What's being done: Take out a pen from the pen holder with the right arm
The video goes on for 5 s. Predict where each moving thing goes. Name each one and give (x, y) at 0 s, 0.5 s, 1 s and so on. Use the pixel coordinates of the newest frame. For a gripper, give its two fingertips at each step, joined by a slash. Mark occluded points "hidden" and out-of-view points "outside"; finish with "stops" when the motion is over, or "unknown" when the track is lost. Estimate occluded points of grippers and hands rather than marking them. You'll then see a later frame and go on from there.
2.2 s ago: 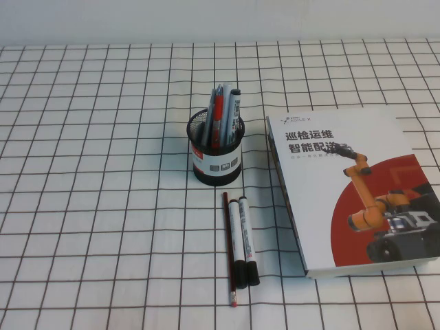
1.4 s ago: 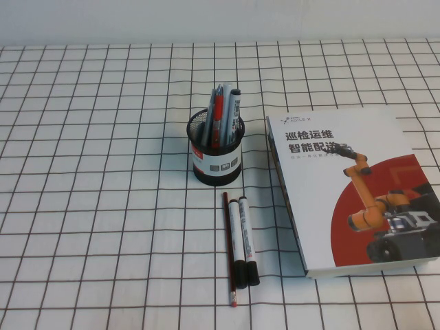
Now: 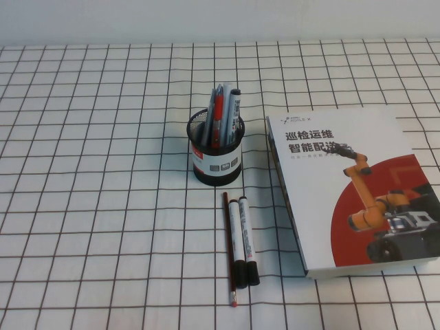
white marker with black cap: (232, 129) (232, 129) (232, 129) (232, 129) (232, 129) (231, 129) (228, 130) (229, 129) (231, 125) (240, 162) (250, 210)
black mesh pen holder with pens: (216, 147) (216, 147) (216, 147) (216, 147) (216, 147) (216, 147) (216, 147) (223, 146) stops
black robot gripper: outside (353, 172)/(359, 158) (281, 163)/(288, 137) (222, 153)/(231, 118) (216, 143)/(229, 109) (217, 138)/(229, 104) (216, 137)/(226, 107) (218, 137)/(228, 108) (219, 132)/(229, 105) (220, 145)/(233, 133) (221, 163)/(238, 170)

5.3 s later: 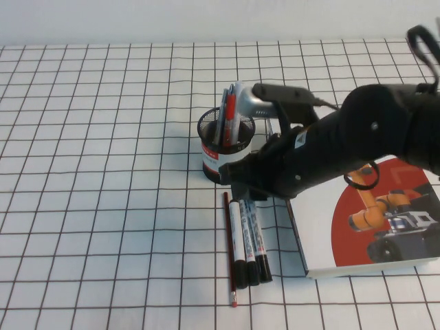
black robot gripper: (221, 173)/(241, 192) (229, 189)/(249, 208) (226, 183)/(247, 201) (226, 178)/(243, 199) (259, 165)/(278, 186) (354, 210)/(380, 239) outside outside outside outside outside

